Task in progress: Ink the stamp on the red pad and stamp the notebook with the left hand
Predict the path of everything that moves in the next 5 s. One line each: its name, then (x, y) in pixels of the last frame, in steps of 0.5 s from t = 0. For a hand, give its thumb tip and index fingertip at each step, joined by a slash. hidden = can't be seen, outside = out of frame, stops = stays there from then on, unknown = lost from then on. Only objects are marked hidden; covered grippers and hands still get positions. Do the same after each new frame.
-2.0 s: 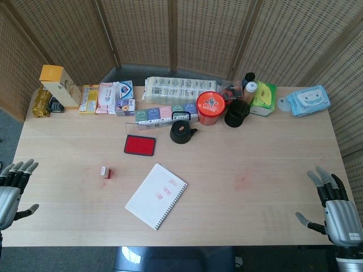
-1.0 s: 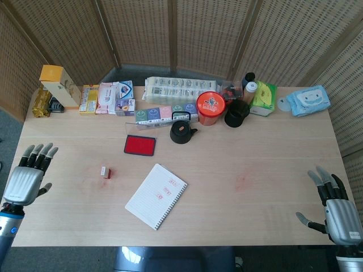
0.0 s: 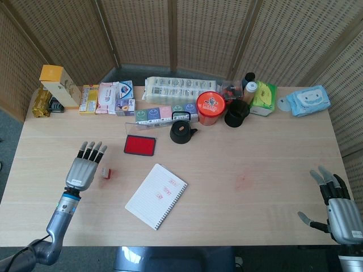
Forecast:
left hand: (92, 176)/(106, 146) (102, 176)/(115, 147) (107, 176)/(121, 147) (108, 179)/(125, 151) (100, 182)/(116, 151) (99, 180)/(107, 169) (94, 175)/(103, 167) (90, 170)/(98, 160) (95, 171)/(102, 161) (103, 172)/(109, 163) (106, 172)/(112, 164)

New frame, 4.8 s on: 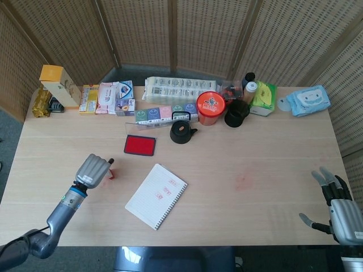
small white and red stamp: (109, 173) (109, 173) (109, 173) (110, 173) (111, 173) (111, 172) (111, 165) (120, 149) hidden hidden hidden
left hand: (105, 172)/(111, 164) (108, 173)/(113, 164) (110, 173)/(115, 165) (110, 172)/(115, 166) (111, 172)/(115, 166) (111, 170)/(115, 165) (110, 164)/(115, 159) (119, 147)/(123, 142) (130, 141)/(135, 137) (136, 143)/(140, 139) (137, 144)/(141, 140)
right hand: (300, 214)/(313, 172) (301, 214)/(313, 172) (301, 214)/(314, 172) (301, 214)/(314, 171) (301, 214)/(314, 171) (301, 214)/(314, 171) (301, 213)/(314, 171) (303, 208)/(316, 167) (305, 205)/(318, 164) stops

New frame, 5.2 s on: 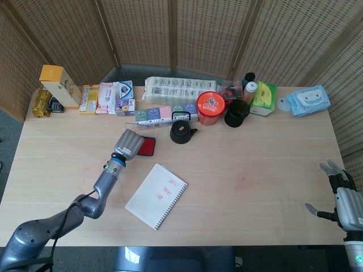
left hand: (137, 144)/(141, 141) (136, 144)/(141, 140) (138, 145)/(143, 141) (155, 166)/(161, 162) (160, 174)/(167, 171) (162, 175)/(168, 172) (162, 174)/(168, 171) (162, 173)/(167, 170) (158, 168)/(165, 165) (154, 168)/(160, 165) (149, 183)/(155, 180)

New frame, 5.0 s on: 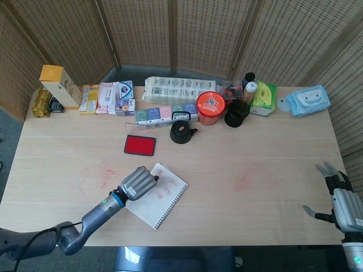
left hand: (149, 183)/(155, 180) (152, 186)/(158, 183) (154, 186)/(160, 183) (154, 185)/(160, 183) (153, 186)/(159, 184) (152, 179)/(158, 176) (146, 192)/(152, 189) (145, 198)/(151, 195) (146, 198)/(152, 196) (146, 198)/(152, 195) (145, 194)/(152, 191)

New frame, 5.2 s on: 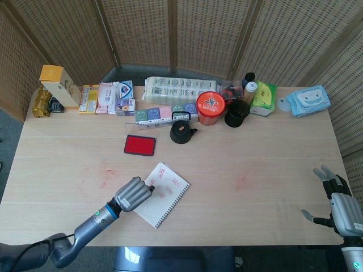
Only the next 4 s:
left hand: (145, 193)/(151, 190) (128, 171)/(134, 167) (115, 167)/(120, 162) (108, 167)/(113, 162) (110, 167)/(115, 162) (109, 168)/(115, 161) (92, 171)/(103, 152) (61, 182)/(70, 146) (47, 194)/(44, 154)

